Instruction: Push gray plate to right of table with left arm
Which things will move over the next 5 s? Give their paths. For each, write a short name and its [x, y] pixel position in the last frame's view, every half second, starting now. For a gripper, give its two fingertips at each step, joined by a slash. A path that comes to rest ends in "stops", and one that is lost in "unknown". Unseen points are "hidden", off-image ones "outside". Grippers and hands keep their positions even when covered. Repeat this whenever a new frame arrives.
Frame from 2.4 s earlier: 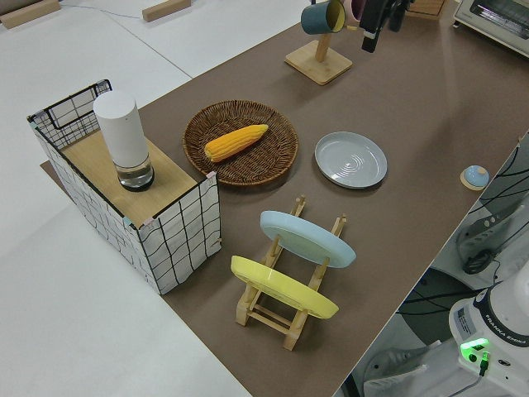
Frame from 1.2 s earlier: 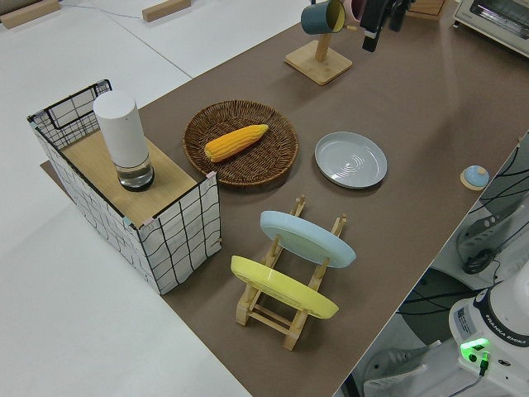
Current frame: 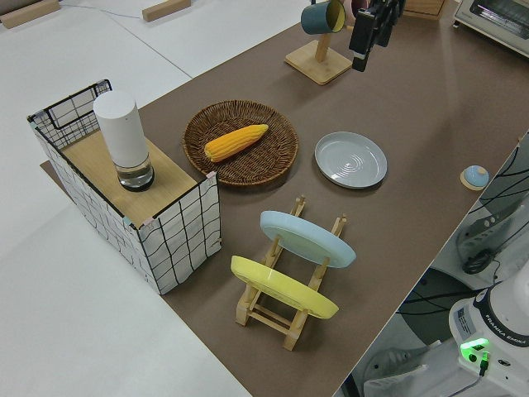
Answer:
gray plate: [350, 160] [350, 160] [350, 160] [350, 160] [350, 160] [350, 160] [352, 161] [358, 163] [363, 165] [366, 165] [370, 160]
black robot gripper: [358, 69]/[382, 45] [354, 91]/[377, 66] [351, 112]/[373, 87] [350, 140]/[371, 114] [350, 166]/[369, 140] [347, 185]/[366, 158] [346, 196]/[362, 171] [347, 193]/[359, 175] [349, 191]/[356, 180] [350, 188]/[354, 183] [356, 183]/[358, 179]

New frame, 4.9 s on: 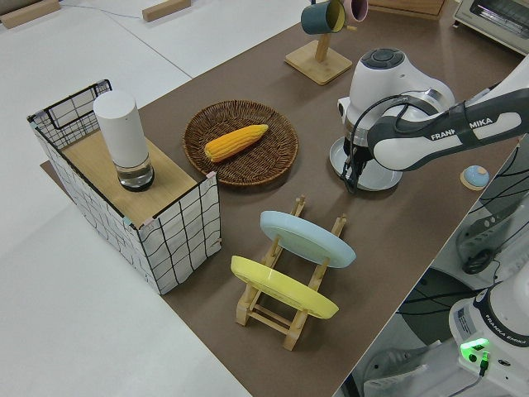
gray plate: [366, 163] [379, 151] [392, 138] [402, 128] [410, 119] [418, 109] [425, 104] [432, 99] [440, 95] [446, 92] [447, 91]
black robot gripper: [351, 187]/[354, 183] [367, 174]/[370, 170] [384, 161]/[386, 157] [396, 150]/[398, 146] [405, 141]/[408, 137] [415, 132]/[417, 128] [423, 126]/[426, 122] [432, 121]/[434, 116] [440, 115]/[442, 111] [446, 113]/[448, 109] [446, 116]/[454, 106]

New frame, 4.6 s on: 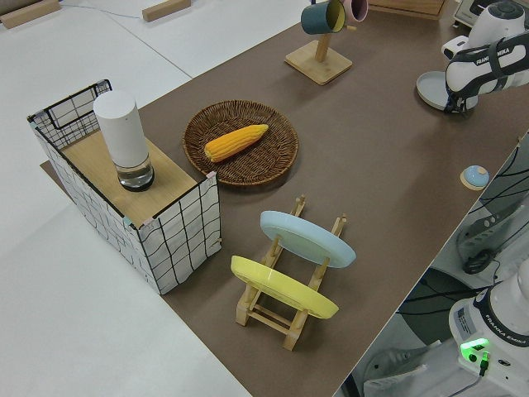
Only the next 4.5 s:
black robot gripper: [447, 112]/[450, 108] [445, 117]/[455, 106] [442, 121]/[457, 103] [425, 117]/[440, 96] [410, 111]/[426, 89] [403, 97]/[419, 73] [395, 82]/[413, 57] [389, 68]/[408, 41] [389, 56]/[409, 29] [388, 49]/[409, 22]

